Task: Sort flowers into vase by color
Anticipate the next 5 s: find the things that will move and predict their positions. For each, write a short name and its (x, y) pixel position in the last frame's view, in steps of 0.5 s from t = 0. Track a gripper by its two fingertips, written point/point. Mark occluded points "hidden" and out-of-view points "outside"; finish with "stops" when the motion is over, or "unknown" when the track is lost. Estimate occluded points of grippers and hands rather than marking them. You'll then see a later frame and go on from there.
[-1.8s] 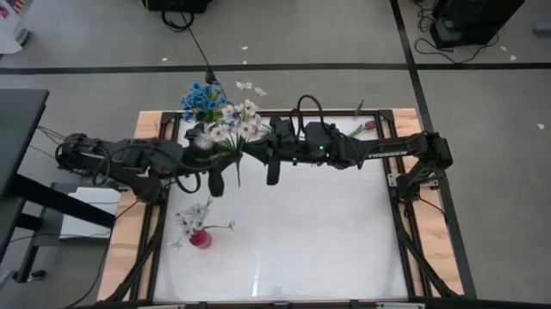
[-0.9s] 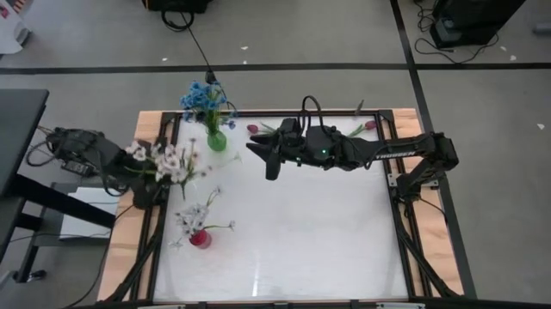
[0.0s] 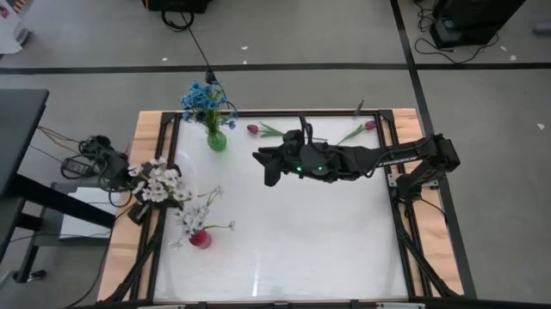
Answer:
white flower bunch: (160, 185) (170, 196) (169, 206) (169, 214) (170, 222) (170, 222) (175, 221) stops
red tulip: (347, 140) (347, 140) (347, 140) (347, 140) (347, 140) (347, 140) (347, 140) (348, 142) (349, 144) (323, 152) (287, 159)
robot's left gripper: (182, 207)/(181, 208) (187, 214)/(187, 214) (187, 216)/(181, 223) (184, 226)/(170, 238) (175, 212)/(164, 225) (164, 180)/(162, 190) (163, 160)/(165, 164) (163, 160)/(165, 164) (164, 154)/(166, 159) (165, 159)/(167, 163) (175, 163)/(174, 168)
robot's right gripper: (253, 154)/(259, 150) (253, 157)/(259, 153) (254, 164)/(259, 160) (257, 177)/(262, 174) (263, 176)/(269, 173) (295, 151)/(302, 148) (332, 135)/(339, 138) (345, 135)/(351, 139) (349, 139)/(350, 140) (322, 148)/(322, 148) (284, 152)/(284, 152)

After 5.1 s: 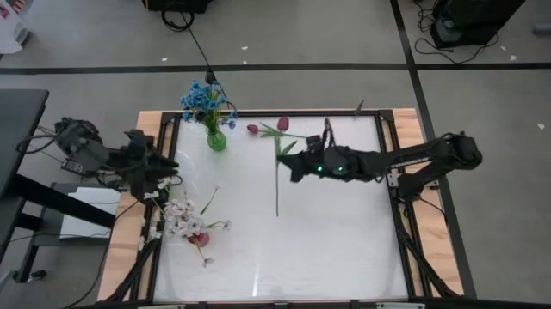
white flower bunch: (175, 221) (175, 221) (175, 221) (175, 221) (175, 221) (175, 221) (175, 221) (175, 221) (175, 221) (173, 224) (167, 232)
red tulip: (280, 160) (238, 158) (204, 156) (205, 156) (206, 155) (196, 159) (183, 165) (176, 169) (178, 183) (175, 204) (182, 216)
robot's left gripper: (180, 166)/(179, 172) (191, 166)/(191, 175) (198, 160)/(198, 171) (208, 159)/(209, 166) (209, 163)/(209, 164) (173, 147)/(173, 147) (178, 166)/(178, 166) (178, 177)/(178, 178) (182, 192)/(182, 193) (172, 209)/(172, 210) (176, 223)/(175, 223)
robot's right gripper: (278, 156)/(278, 156) (227, 162)/(227, 162) (202, 164)/(202, 163) (204, 162)/(204, 162) (204, 159)/(206, 153) (227, 128)/(230, 122) (229, 131)/(233, 125) stops

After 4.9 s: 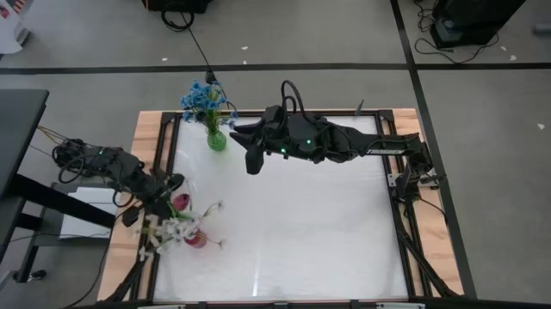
red tulip: (184, 215) (172, 216) (164, 218) (158, 219) stops
red tulip: hidden hidden hidden (282, 134) (282, 134) (282, 134) (282, 134) (283, 133) (282, 132) (267, 141) (253, 142)
robot's left gripper: (177, 221)/(177, 222) (176, 220)/(169, 226) (169, 223)/(158, 230) (157, 216)/(149, 224) (148, 191)/(141, 200) (157, 153)/(157, 162) (157, 143)/(160, 149) (156, 133)/(160, 137) (155, 127)/(160, 131) (161, 138)/(163, 142) (181, 136)/(183, 147)
robot's right gripper: (231, 134)/(235, 128) (231, 137)/(235, 131) (233, 146)/(237, 141) (247, 156)/(251, 151) (255, 156)/(260, 152) (263, 155)/(267, 151) (283, 139)/(286, 135) (295, 140)/(297, 136) (298, 142)/(298, 142) (292, 160)/(293, 160) (251, 167)/(251, 167)

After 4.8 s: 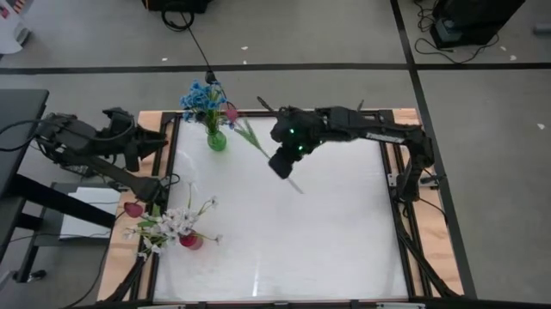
white flower bunch: (185, 223) (185, 223) (185, 223) (185, 223) (185, 223) (185, 223) (185, 223) (185, 224) (186, 226) (187, 229) (187, 235)
red tulip: (156, 221) (156, 221) (156, 221) (156, 221) (156, 221) (155, 224) (153, 227) (153, 229) (155, 229) (157, 229) (156, 233)
red tulip: (258, 147) (245, 136) (231, 125) (217, 118) (203, 118) (188, 141) (172, 163) (160, 182) (161, 193) (161, 203) (159, 209)
robot's left gripper: (168, 136)/(170, 143) (201, 135)/(203, 151) (216, 121)/(220, 133) (224, 115)/(227, 122) (216, 127)/(216, 127) (163, 145)/(163, 145) (175, 181)/(175, 181) (166, 189)/(166, 189) (168, 199)/(168, 200) (164, 207)/(163, 208) (170, 215)/(169, 216)
robot's right gripper: (274, 165)/(274, 165) (235, 159)/(235, 159) (234, 148)/(234, 148) (237, 146)/(237, 146) (248, 140)/(251, 136) (263, 137)/(268, 131) (264, 140)/(270, 136) (265, 144)/(271, 140) (264, 148)/(270, 145) stops

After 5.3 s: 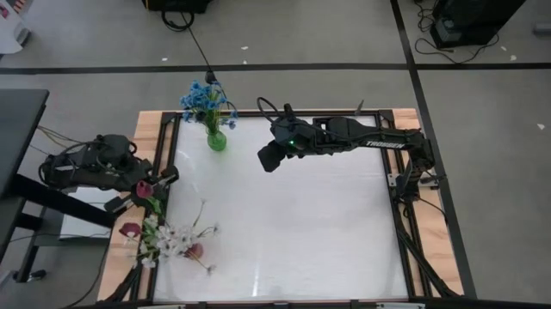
white flower bunch: (164, 243) (164, 245) (165, 245) (167, 245) (161, 260) (169, 243) (181, 227) (190, 219) (195, 215) stops
white flower bunch: (186, 239) (186, 241) (186, 242) (187, 242) (178, 260) (188, 241) (205, 222) (214, 212) (219, 208) stops
red vase: (192, 251) (192, 251) (192, 252) (193, 252) (189, 263) (198, 244) (210, 232) (215, 228) (219, 225) stops
red tulip: (155, 238) (157, 238) (158, 237) (160, 237) (158, 244) (165, 230) (177, 224) (188, 222) (193, 219) stops
red tulip: (158, 211) (166, 222) (168, 225) (170, 228) (170, 234) (170, 226) (185, 220) (197, 217) (203, 210) (207, 209) (197, 207)
robot's left gripper: (164, 216)/(163, 217) (168, 230)/(167, 230) (171, 237)/(170, 238) (174, 232)/(173, 233) (177, 230)/(176, 231) (173, 226)/(172, 227) (192, 217)/(191, 217) (201, 213)/(200, 214) (207, 207)/(207, 208) (210, 205)/(209, 207) (207, 199)/(203, 207)
robot's right gripper: (264, 149)/(270, 145) (264, 152)/(269, 148) (267, 157)/(272, 153) (270, 160)/(275, 156) (271, 161)/(276, 156) (273, 162)/(278, 157) (273, 162)/(277, 157) (272, 164)/(277, 159) (272, 166)/(277, 161) (272, 171)/(277, 166) (272, 174)/(277, 168)

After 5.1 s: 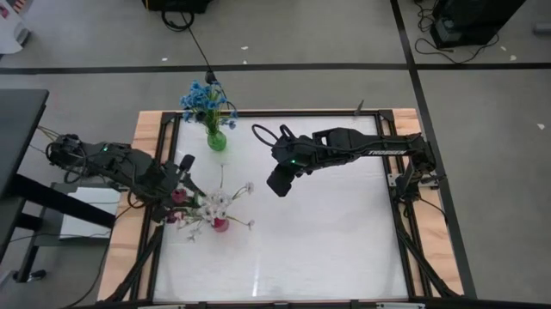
robot's left gripper: (206, 197)/(201, 207) (199, 187)/(189, 205) (196, 188)/(186, 205) (191, 195)/(181, 210) (179, 191)/(167, 208) (154, 138)/(151, 152) (140, 133)/(140, 133) (167, 156)/(167, 157) (179, 164)/(179, 164) (185, 162)/(185, 162) (203, 171)/(203, 171)
robot's right gripper: (273, 174)/(277, 169) (273, 174)/(277, 169) (273, 174)/(277, 169) (272, 174)/(277, 169) (272, 175)/(277, 170) (264, 166)/(268, 160) (298, 132)/(298, 132) (317, 146)/(317, 146) (326, 158)/(326, 158) (327, 151)/(327, 151) (329, 152)/(329, 152)

